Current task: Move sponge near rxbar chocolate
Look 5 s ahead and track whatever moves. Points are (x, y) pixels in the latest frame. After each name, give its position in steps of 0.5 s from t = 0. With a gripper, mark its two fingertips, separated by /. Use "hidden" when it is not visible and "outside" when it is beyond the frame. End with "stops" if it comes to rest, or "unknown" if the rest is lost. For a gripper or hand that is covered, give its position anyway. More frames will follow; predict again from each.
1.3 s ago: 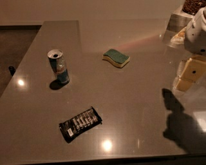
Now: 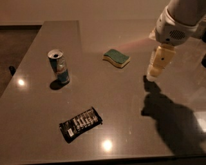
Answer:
green and yellow sponge: (116, 58) (116, 58) (116, 58) (116, 58) (116, 58) (112, 59) (104, 57) (97, 60) (100, 64) (106, 70) (108, 77)
robot gripper: (151, 79)/(151, 37) (139, 74)/(143, 38) (128, 72)/(135, 41) (118, 72)/(128, 45) (113, 70)/(122, 49) (111, 67)/(117, 55) (105, 65)/(111, 54) (100, 69)/(105, 57) (104, 73)/(108, 61) (111, 79)/(115, 66) (113, 87)/(117, 73)

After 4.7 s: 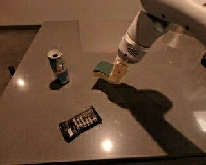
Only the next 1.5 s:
green and yellow sponge: (108, 72) (108, 79) (108, 86) (110, 93)
robot gripper: (113, 82)/(117, 68) (114, 89)/(116, 75) (115, 95)/(116, 80) (118, 103)/(117, 86)

